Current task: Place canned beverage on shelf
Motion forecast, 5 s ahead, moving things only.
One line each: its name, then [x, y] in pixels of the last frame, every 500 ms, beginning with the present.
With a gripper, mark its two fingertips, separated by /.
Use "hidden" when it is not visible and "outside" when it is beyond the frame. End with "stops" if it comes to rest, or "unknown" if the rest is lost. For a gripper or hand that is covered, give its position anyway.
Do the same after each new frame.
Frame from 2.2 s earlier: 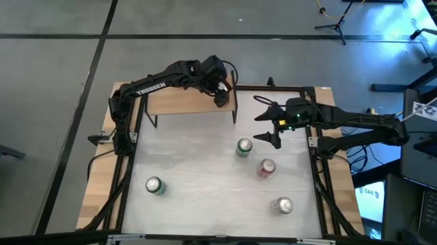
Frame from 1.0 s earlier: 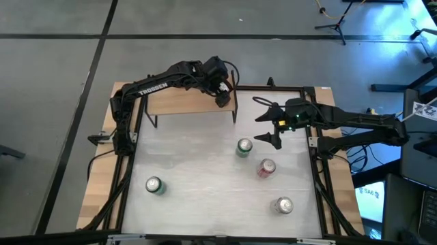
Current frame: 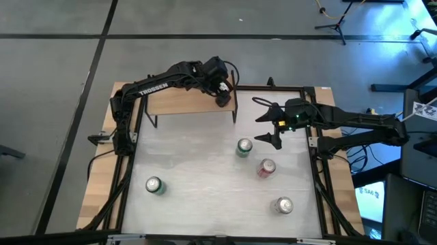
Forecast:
robot's left gripper: [218, 85]/[227, 95] [217, 84]/[227, 95] [216, 81]/[227, 94] [211, 77]/[221, 93] [219, 106]/[225, 127] [231, 132]/[233, 153] [233, 138]/[236, 159] stops
robot's right gripper: [254, 137]/[256, 122] [254, 137]/[256, 122] [254, 138]/[256, 122] [255, 139]/[255, 122] [261, 164]/[253, 145] [272, 190]/[265, 171] [283, 204]/[278, 188] [286, 206]/[282, 190] [291, 209]/[294, 195] [287, 209]/[292, 192] [283, 211]/[289, 194]

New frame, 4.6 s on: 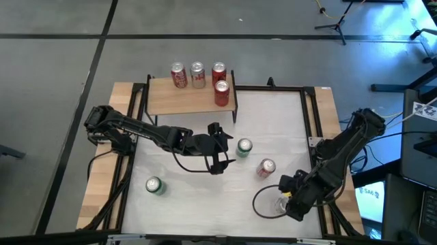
silver soda can: [282, 206] [282, 206] [282, 206] [282, 206] [282, 206] [282, 206] [281, 205] [279, 202] hidden [229, 157] [223, 144]
robot's left gripper: [233, 138]/[235, 159] [233, 138]/[235, 159] [233, 138]/[235, 159] [233, 138]/[235, 159] [233, 138]/[235, 159] [233, 138]/[235, 159] [233, 139]/[235, 159] [232, 138]/[233, 159] [209, 126]/[208, 148] [190, 121]/[190, 142] [194, 124]/[194, 143]
robot's right gripper: [286, 210]/[291, 192] [283, 211]/[288, 194] [281, 213]/[287, 196] [280, 211]/[285, 193] [281, 213]/[286, 195] [279, 213]/[284, 195] [279, 210]/[283, 195] [277, 208]/[281, 195] [265, 194]/[266, 180] [237, 167]/[237, 153] [226, 144]/[225, 131]

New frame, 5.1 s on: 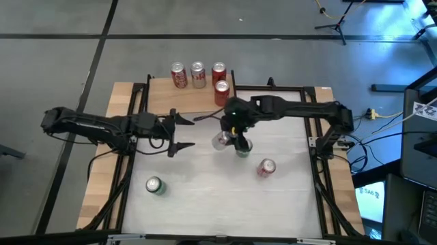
silver soda can: [222, 140] [227, 141] [226, 141] [226, 141] [222, 142] [218, 143] [216, 143] [216, 143] [216, 143] [218, 141] [213, 125]
robot's left gripper: [195, 124]/[195, 143] [200, 126]/[202, 145] [208, 129]/[210, 146] [215, 133]/[218, 148] [219, 135]/[223, 150] [220, 136]/[223, 151] [220, 137]/[223, 149] [220, 138]/[223, 149] [220, 137]/[223, 149] [220, 137]/[223, 148] [222, 127]/[224, 139]
robot's right gripper: [226, 144]/[224, 131] [228, 146]/[224, 134] [229, 146]/[225, 134] [229, 146]/[225, 134] [226, 148]/[222, 136] [221, 149]/[217, 137] [219, 149]/[215, 137] [219, 149]/[215, 136] [219, 149]/[215, 136] [221, 144]/[217, 127] [243, 132]/[241, 113]

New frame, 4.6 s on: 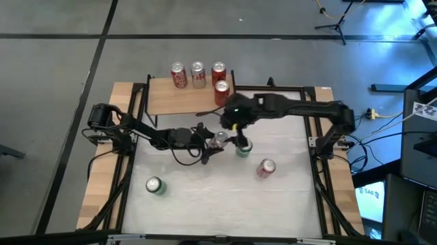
silver soda can: [218, 141] [212, 122] [207, 102] [205, 93] [204, 91] stops
robot's left gripper: [221, 137]/[223, 148] [221, 124]/[224, 136] [211, 98]/[216, 110] [205, 84]/[211, 94] [203, 83]/[210, 93] [205, 85]/[212, 95] stops
robot's right gripper: [224, 142]/[220, 124] [247, 132]/[245, 113] [248, 136]/[246, 117] stops

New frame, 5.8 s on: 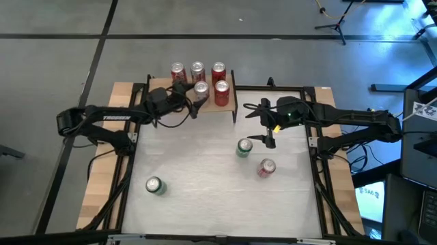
robot's left gripper: [199, 84]/[208, 98] [185, 74]/[196, 88] [188, 85]/[193, 102] [198, 108]/[198, 127] [205, 116]/[207, 134] [205, 121]/[207, 140] stops
robot's right gripper: [247, 137]/[246, 118] [247, 137]/[246, 119] [248, 144]/[245, 127] [257, 160]/[257, 140] [265, 159]/[272, 144] [274, 160]/[288, 153] [263, 164]/[277, 160] [260, 165]/[276, 163] [260, 163]/[276, 161] [259, 166]/[276, 163] [259, 168]/[275, 165]

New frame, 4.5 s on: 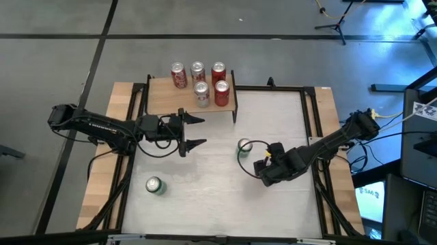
pink soda can: hidden hidden hidden hidden hidden hidden [236, 170] [246, 173] stops
robot's right gripper: [259, 166]/[276, 163] [259, 168]/[275, 165] [257, 167]/[274, 165] [257, 167]/[273, 165] [259, 167]/[271, 165] [249, 171]/[259, 164] [236, 173]/[238, 160] [247, 178]/[243, 165] [252, 178]/[247, 165] stops

